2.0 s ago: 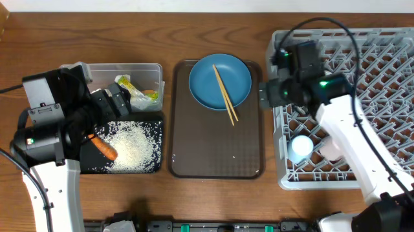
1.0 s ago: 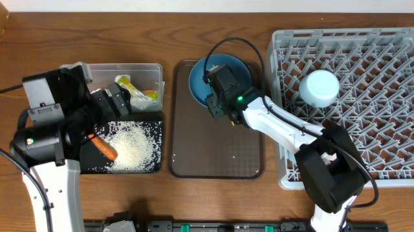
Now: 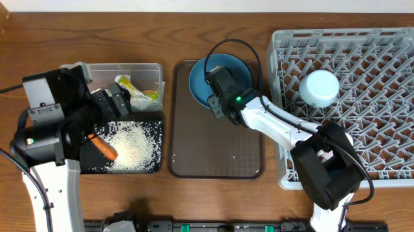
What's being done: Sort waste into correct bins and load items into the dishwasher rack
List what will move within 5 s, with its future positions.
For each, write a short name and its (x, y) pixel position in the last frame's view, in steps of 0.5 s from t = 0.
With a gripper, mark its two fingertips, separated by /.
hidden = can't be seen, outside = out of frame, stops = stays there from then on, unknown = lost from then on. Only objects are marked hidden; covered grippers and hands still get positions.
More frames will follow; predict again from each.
robot's right gripper: (216, 100)/(226, 95) (218, 99)/(227, 94) (219, 99)/(228, 93) (223, 101)/(232, 95) (224, 91)/(233, 85) (237, 97)/(242, 93) (239, 100)/(239, 100) (243, 99)/(243, 99) (244, 103)/(244, 103) (243, 102)/(244, 101) (240, 109)/(247, 104)

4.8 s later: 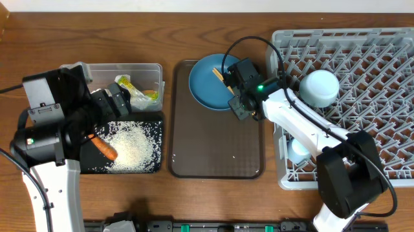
wooden chopstick: (232, 93) (230, 94) (229, 94) (229, 94) (229, 94) (229, 94) (229, 94) (228, 95) (223, 92) (263, 70) (329, 83)
robot's right gripper: (241, 104)/(245, 102) (236, 111)/(242, 107) (234, 112)/(240, 107) (228, 104)/(236, 99) (227, 101)/(234, 97) (226, 101)/(233, 96) (228, 102)/(233, 98) (230, 102)/(232, 100) (227, 98)/(228, 97) (277, 87)/(277, 87) (354, 94)/(354, 94)

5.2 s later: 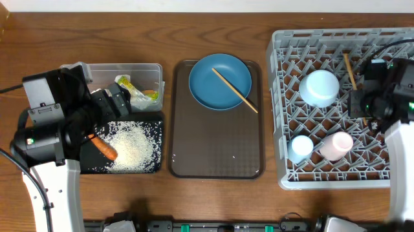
wooden chopstick: (355, 89) (349, 101) (340, 106) (340, 106) hidden hidden hidden (340, 106) stops
wooden chopstick: (235, 90) (235, 90) (235, 90) (235, 90) (235, 90) (235, 91) (236, 92) (259, 87) (317, 72) (361, 79) (352, 94)
robot's right gripper: (357, 98)/(357, 98) (351, 106)/(351, 106) (341, 104)/(356, 104) (315, 80)/(330, 79) (245, 89)/(261, 81) (228, 101)/(244, 89) (235, 94)/(240, 91) (235, 89)/(236, 88) (311, 77)/(311, 76) (365, 86)/(366, 86) (348, 96)/(349, 96)

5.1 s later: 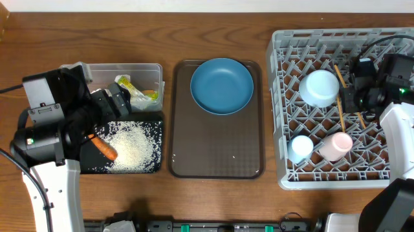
blue plate: (222, 86) (222, 86) (222, 86) (222, 86) (222, 86) (222, 86) (222, 86) (222, 86) (233, 89) (230, 78) (265, 62)
wooden chopstick: (350, 97) (342, 104) stops
robot's right gripper: (348, 96)/(349, 96) (348, 97)/(354, 96) (341, 94)/(351, 94) (285, 84)/(316, 79) (222, 99)/(236, 90) (196, 110)/(209, 100) (200, 108)/(210, 101) (202, 109)/(209, 104) (206, 105)/(206, 105) (195, 99)/(195, 99) (250, 71)/(250, 71)

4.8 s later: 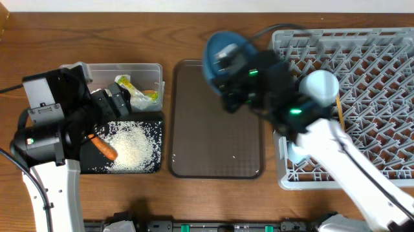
blue plate: (232, 63) (314, 61) (359, 65) (367, 66) (364, 62) (355, 55) (351, 53) (360, 56) (373, 56) (379, 55) (391, 79)
robot's right gripper: (215, 80)/(215, 80) (305, 62)/(305, 62) (371, 66)/(371, 66) (373, 69)/(373, 69) (372, 68)/(372, 68) (354, 61)/(354, 61) (352, 62)/(352, 62) (361, 65)/(361, 65) (377, 59)/(377, 59) (385, 53)/(385, 53) (403, 48)/(403, 48)

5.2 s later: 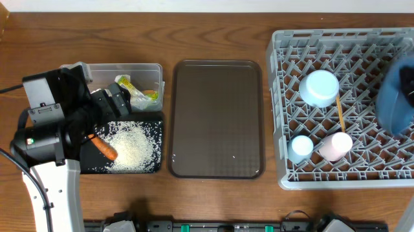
blue plate: (398, 95) (413, 126) (394, 109) (384, 97) (384, 96) (384, 96) (384, 96) (384, 96) (384, 96) (382, 97) (379, 97)
robot's right gripper: (406, 71)/(406, 71) (407, 99)/(407, 99) (355, 88)/(355, 88) (334, 75)/(366, 85) outside outside (413, 120)/outside (407, 122)/(410, 125) (406, 122)/(410, 126) (411, 121)/(412, 122) outside

